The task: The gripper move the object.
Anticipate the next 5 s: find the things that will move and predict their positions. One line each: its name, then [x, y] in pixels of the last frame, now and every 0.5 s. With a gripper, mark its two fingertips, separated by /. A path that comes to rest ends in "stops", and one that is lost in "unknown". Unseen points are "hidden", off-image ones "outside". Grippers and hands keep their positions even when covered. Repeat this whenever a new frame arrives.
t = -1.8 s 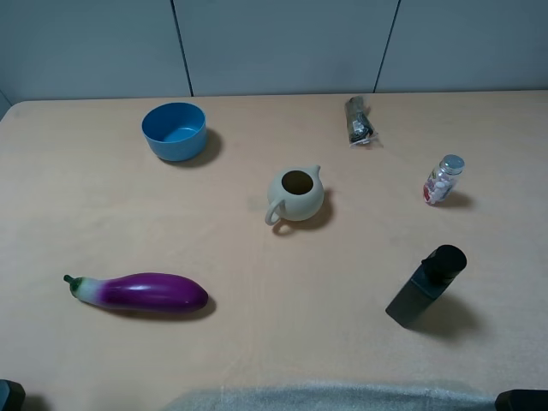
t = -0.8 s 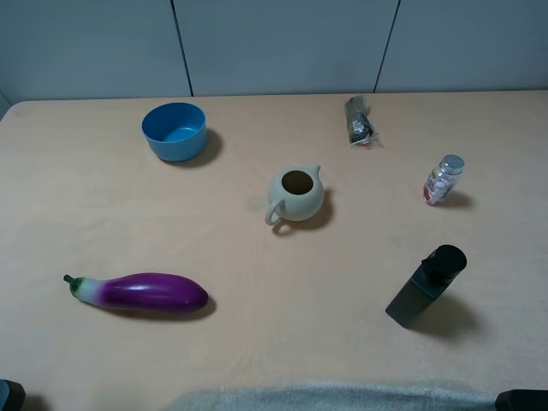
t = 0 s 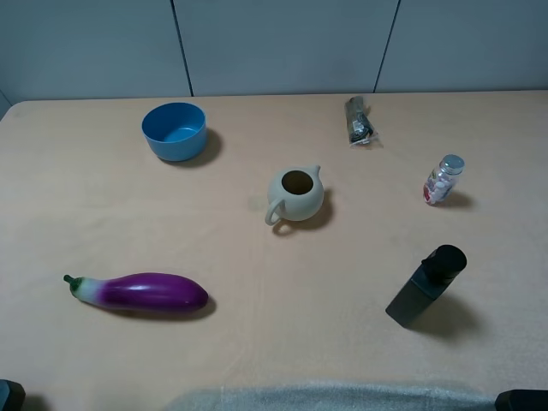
black robot gripper: outside outside [510, 251]/[543, 179] [493, 273]/[493, 191] [478, 294]/[445, 204] [479, 303]/[419, 225] [471, 305]/[408, 233] [462, 320]/[404, 249] [451, 312]/[410, 259] [441, 305]/[416, 270] [436, 303]/[417, 274]

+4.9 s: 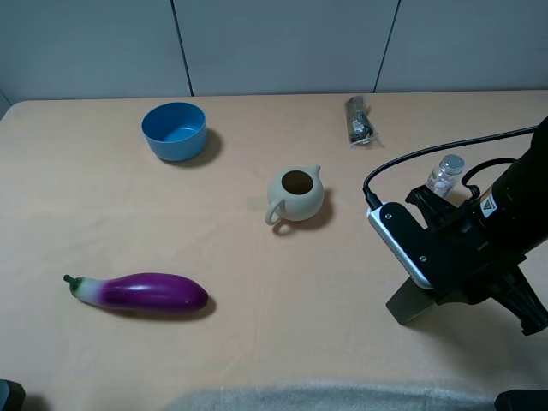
dark green bottle: [427, 283] [425, 285] [418, 257] [409, 212] [407, 166] [414, 120] [419, 75] [425, 55] [431, 60] [427, 73] [423, 85]
black robot gripper: [437, 302]/[418, 274] [433, 304]/[415, 276] [424, 277]/[407, 249] [408, 234]/[399, 204] [401, 181]/[400, 155] [406, 117]/[416, 100] [408, 72]/[425, 64] [414, 55]/[433, 52] [420, 58]/[440, 59] [418, 70]/[437, 72] [413, 81]/[432, 84]

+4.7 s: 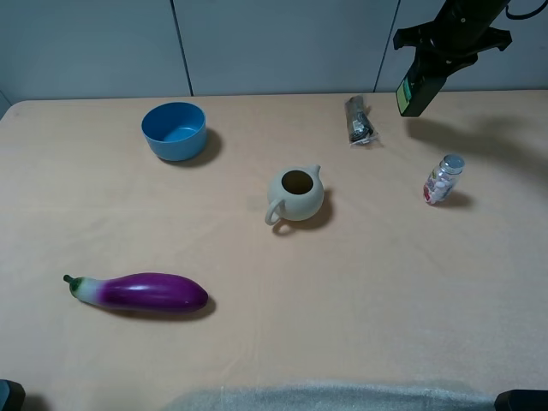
dark green bottle: [425, 78] [421, 89] [419, 93] [415, 95] [411, 97] stops
black robot gripper: [415, 74]/[434, 77] [412, 84]/[431, 89] [409, 89]/[428, 93] [402, 91]/[434, 94] [395, 93]/[441, 95] [393, 87]/[447, 90] [401, 65]/[459, 70] [419, 46]/[485, 51] [441, 26]/[516, 32] [476, 45]/[546, 50] [540, 57]/[546, 58]

